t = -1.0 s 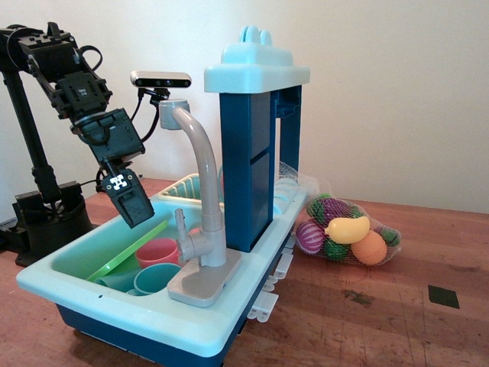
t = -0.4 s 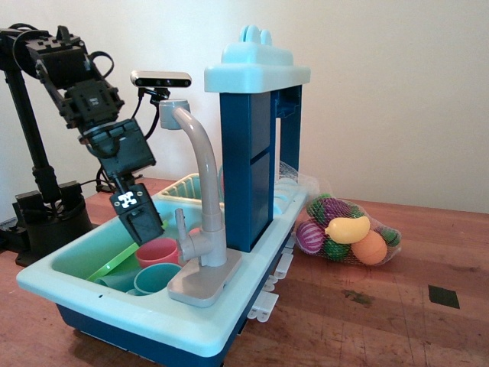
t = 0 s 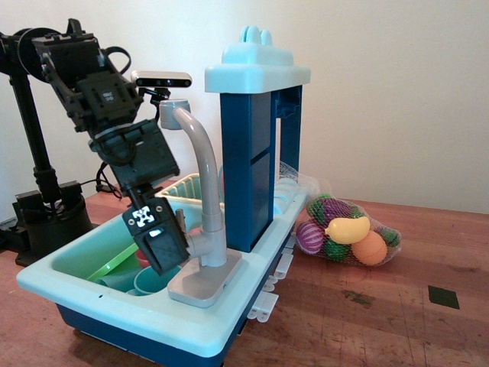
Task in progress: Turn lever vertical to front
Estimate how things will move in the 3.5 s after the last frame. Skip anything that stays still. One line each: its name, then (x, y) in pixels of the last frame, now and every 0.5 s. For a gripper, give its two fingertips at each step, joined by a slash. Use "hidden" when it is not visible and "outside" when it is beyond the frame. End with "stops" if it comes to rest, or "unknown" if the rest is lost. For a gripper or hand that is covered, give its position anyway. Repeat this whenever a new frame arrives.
black robot gripper: (173, 267)/(176, 258) (196, 286)/(199, 276) (192, 219)/(195, 213) (192, 206)/(195, 200) (192, 226)/(195, 220) (147, 251)/(152, 245) (105, 233)/(113, 226) (90, 215)/(99, 209)

